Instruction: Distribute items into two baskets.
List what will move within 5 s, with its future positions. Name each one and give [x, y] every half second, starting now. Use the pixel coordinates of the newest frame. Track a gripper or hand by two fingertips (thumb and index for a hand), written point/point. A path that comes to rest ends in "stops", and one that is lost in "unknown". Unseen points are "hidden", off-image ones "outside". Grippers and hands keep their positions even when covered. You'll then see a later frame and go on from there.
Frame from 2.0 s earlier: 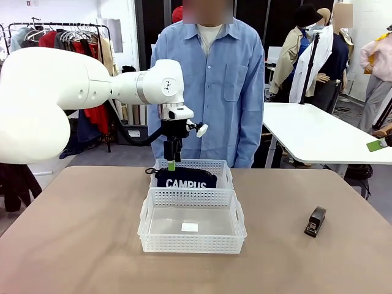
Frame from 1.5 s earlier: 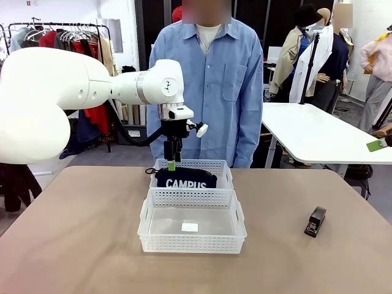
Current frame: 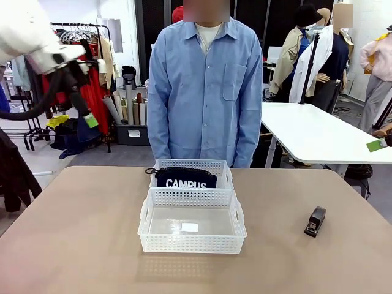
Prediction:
hand on the right: outside outside [234, 135]/[238, 139] [263, 98]/[269, 104] [274, 148]/[299, 165] [273, 152]/[300, 169] [273, 155]/[297, 173] [274, 157]/[297, 176] [277, 158]/[300, 177] stops
robot's left gripper: [97, 126]/[94, 118] [85, 142]/[82, 133] [72, 140]/[67, 130] stops
robot's right gripper: [377, 146]/[369, 148] [377, 146]/[369, 148] [377, 146]/[369, 148] [377, 146]/[369, 148] [377, 146]/[369, 148] [377, 146]/[369, 148] [377, 146]/[369, 148] [377, 146]/[369, 148] [377, 146]/[369, 148] [378, 150]/[366, 148] [359, 167]/[338, 157]

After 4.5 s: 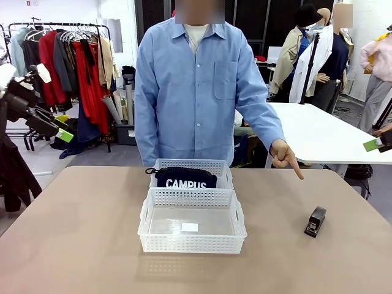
hand on the right: [280, 160]/[303, 179] [279, 160]/[302, 179] [279, 160]/[301, 180] [279, 160]/[300, 180] [280, 160]/[302, 180] [281, 160]/[303, 180] [282, 161]/[303, 181] [283, 162]/[303, 183] [269, 157]/[285, 176] [241, 156]/[236, 167] outside
robot's right gripper: [378, 150]/[366, 148] [359, 167]/[338, 157] [354, 191]/[325, 181] [353, 203]/[321, 191] [345, 205]/[314, 192] [339, 214]/[309, 199] [334, 220]/[305, 205] [331, 225]/[303, 210] [330, 230]/[302, 214] stops

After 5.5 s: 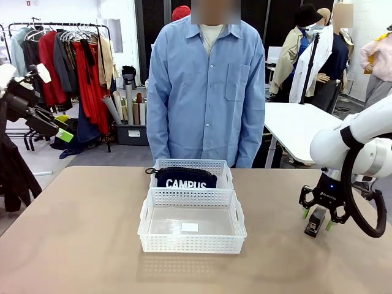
black stapler: [315, 222] [319, 222] [323, 217] [322, 213] [327, 198] [342, 191] [338, 171] [336, 166] stops
hand on the left: outside outside outside outside outside outside outside [173, 148]/[173, 153] [190, 96]/[195, 99] [195, 121]/[199, 127] [195, 162]/[184, 181]
robot's right gripper: [327, 229]/[306, 218] [324, 227]/[316, 223] [320, 226]/[320, 226] [317, 222]/[317, 222] [322, 205]/[322, 205] [336, 198]/[336, 198] [332, 175]/[332, 175] [329, 170]/[329, 170] stops

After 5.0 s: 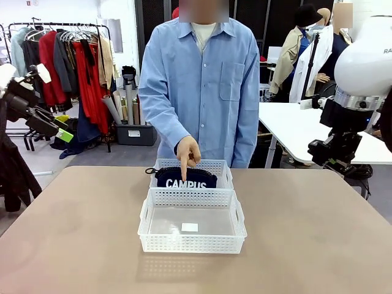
black stapler: [335, 165] [335, 165] [309, 164] [276, 163] [246, 167] [217, 171] [205, 189] [205, 200] [204, 209] [200, 217] [199, 221]
hand on the left: [195, 162]/[184, 181] [187, 161]/[178, 177] [186, 162]/[178, 178] [186, 160]/[178, 176] [184, 159]/[176, 175] [182, 158]/[174, 173] [181, 160]/[173, 176] [183, 160]/[173, 178] stops
robot's right gripper: [330, 170]/[330, 170] [330, 170]/[330, 170] [307, 170]/[307, 170] [273, 172]/[273, 172] [239, 173]/[239, 173] [219, 184]/[219, 184] [208, 200]/[208, 200] [208, 213]/[208, 213] [207, 222]/[207, 222] [203, 230]/[203, 230] [201, 234]/[201, 234]

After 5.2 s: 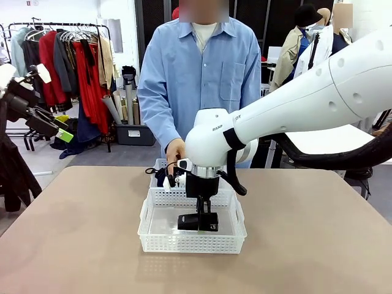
hand on the left: [183, 163]/[171, 180] [184, 141]/[184, 150] outside outside outside outside outside outside outside outside outside
robot's right gripper: [201, 233]/[201, 236] [202, 226]/[202, 237] [202, 214]/[203, 230] [205, 203]/[207, 220] [209, 199]/[210, 217] [208, 201]/[210, 219] [208, 201]/[210, 218] [211, 197]/[211, 214] [257, 166]/[255, 178] [323, 153]/[318, 160] [358, 139]/[353, 141]

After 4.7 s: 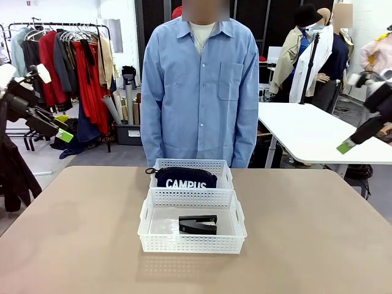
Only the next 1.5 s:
robot's right gripper: [343, 148]/[337, 153] [359, 137]/[354, 138] [359, 150]/[354, 152] [360, 153]/[355, 155]

